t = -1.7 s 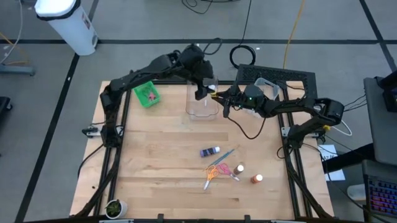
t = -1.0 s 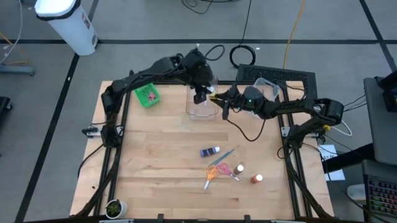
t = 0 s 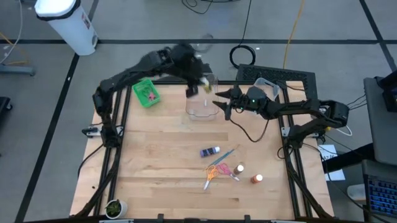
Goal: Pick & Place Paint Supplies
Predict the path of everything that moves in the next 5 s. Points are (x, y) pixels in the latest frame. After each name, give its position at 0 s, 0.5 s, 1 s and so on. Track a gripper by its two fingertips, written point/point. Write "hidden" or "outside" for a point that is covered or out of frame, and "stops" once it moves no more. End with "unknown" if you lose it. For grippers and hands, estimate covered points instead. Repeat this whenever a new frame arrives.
yellow paint bottle: (206, 85) hidden hidden hidden (191, 86) hidden hidden (191, 86) stops
purple paint bottle: (210, 151) (210, 151) (210, 151) (210, 151) (210, 151) (210, 151) (210, 151) (210, 151) (210, 151) (210, 151) (206, 136)
robot's left gripper: (204, 79)/(204, 84) (193, 74)/(195, 78) (191, 79)/(193, 82) (191, 81)/(193, 85) (188, 77)/(193, 86) (193, 83)/(197, 96) (199, 132)/(197, 147) (202, 140)/(203, 154) (204, 144)/(206, 156) (204, 149)/(204, 154) (204, 136)/(204, 142)
robot's right gripper: (212, 101)/(214, 94) (221, 100)/(224, 92) (221, 99)/(224, 91) (221, 99)/(224, 91) (221, 99)/(224, 91) (221, 100)/(224, 92) (218, 111)/(220, 102) (217, 117)/(219, 107) (217, 116)/(220, 106) (217, 116)/(219, 106) (225, 113)/(228, 103)

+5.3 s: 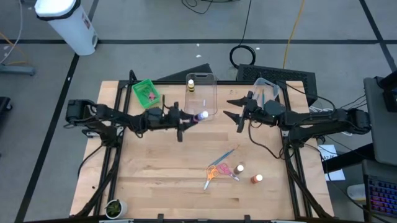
purple paint bottle: (199, 117) (196, 103) (194, 97) (194, 98) (195, 99) (195, 98) (194, 98) (193, 98) (197, 87) (203, 81) (206, 84)
robot's left gripper: (198, 118)/(198, 122) (193, 98)/(194, 102) (192, 98)/(194, 102) (192, 98)/(194, 102) (193, 100)/(194, 104) (193, 100)/(194, 105) (193, 100)/(194, 104) (193, 99)/(195, 104) (192, 97)/(196, 107) stops
robot's right gripper: (224, 110)/(228, 101) (214, 92)/(217, 84) (203, 93)/(205, 85) (201, 100)/(202, 91) (198, 100)/(199, 91) (198, 98)/(199, 92) (198, 96)/(198, 92) (193, 96)/(193, 92) (195, 86)/(196, 82) (205, 72)/(207, 69) (204, 80)/(205, 77)

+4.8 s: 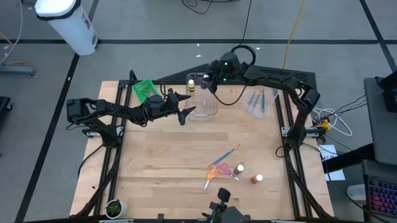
teal paintbrush: (226, 155) (226, 155) (226, 155) (226, 155) (226, 155) (226, 155) (226, 155) (226, 155) (226, 153) (229, 136) (232, 120)
grey-blue paintbrush: (215, 162) (215, 162) (215, 162) (215, 162) (215, 162) (215, 162) (215, 162) (215, 162) (214, 161) (210, 156) (205, 151)
robot's right gripper: (204, 78)/(205, 75) (204, 82)/(206, 79) (204, 85)/(207, 80) (203, 82)/(206, 76) (215, 100)/(217, 93) (228, 139)/(226, 131) (237, 148)/(236, 141) (238, 149)/(237, 143) (239, 144)/(239, 143) (239, 143)/(239, 143) (235, 138)/(235, 138)

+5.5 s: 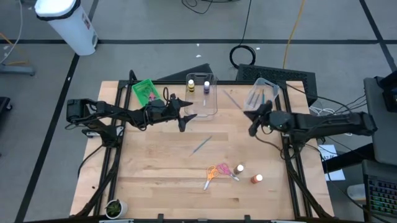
teal paintbrush: (236, 103) (254, 88) (263, 94) (262, 99) hidden (262, 102) stops
grey-blue paintbrush: (201, 146) (201, 146) (201, 146) (201, 146) (201, 146) (201, 146) (201, 145) (202, 145) (202, 144) (204, 133) (211, 122)
robot's left gripper: (193, 104)/(197, 115) (193, 104)/(197, 115) (193, 104)/(197, 115) (193, 104)/(197, 115) (196, 116)/(198, 128) (187, 143)/(188, 155) (190, 148)/(193, 159) (188, 153)/(189, 155) (189, 154)/(189, 154) (193, 138)/(193, 138) (202, 125)/(202, 125)
robot's right gripper: (245, 112)/(245, 112) (262, 100)/(262, 100) (269, 107)/(269, 107) (264, 101)/(267, 101) (242, 98)/(245, 93) (233, 113)/(234, 106) (231, 119)/(232, 112) stops

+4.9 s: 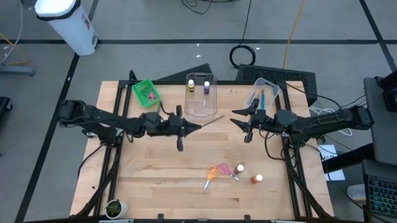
grey-blue paintbrush: (210, 123) (214, 121) (215, 121) (215, 121) (214, 122) (217, 121) (221, 119) hidden hidden hidden hidden
robot's left gripper: (201, 127)/(201, 127) (208, 125)/(208, 125) (209, 125)/(209, 125) (209, 125)/(209, 125) (209, 125)/(209, 125) (208, 120)/(208, 122) (198, 116)/(200, 124) stops
robot's right gripper: (231, 117)/(233, 110) (225, 120)/(226, 113) (222, 123)/(223, 112) (217, 120)/(218, 112) (217, 117)/(218, 115) (217, 117)/(217, 117) (225, 110)/(225, 110) (251, 88)/(251, 88) (257, 93)/(257, 93) (259, 97)/(263, 96) (247, 97)/(253, 94)

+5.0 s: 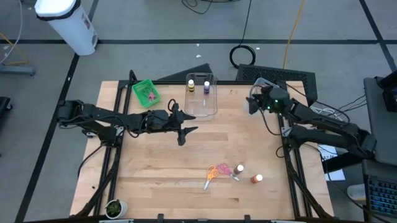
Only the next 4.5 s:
orange paint bottle: (256, 179) (256, 179) (256, 179) (256, 179) (256, 179) (256, 179) (256, 179) (257, 179) (260, 178) (256, 154)
robot's left gripper: (196, 118)/(198, 127) (199, 127)/(200, 136) (199, 128)/(200, 138) (199, 128)/(199, 138) (198, 128)/(199, 138) (197, 127)/(198, 137) (197, 124)/(199, 133) (197, 123)/(199, 131) (197, 123)/(199, 131) (198, 118)/(201, 126)
robot's right gripper: (247, 97)/(253, 94) (239, 123)/(238, 116) (271, 188)/(264, 177) (258, 173)/(256, 157) (264, 177)/(264, 167) (260, 182)/(259, 174) (257, 183)/(253, 174) (254, 186)/(250, 177) (252, 185)/(250, 180) (259, 167)/(258, 161)

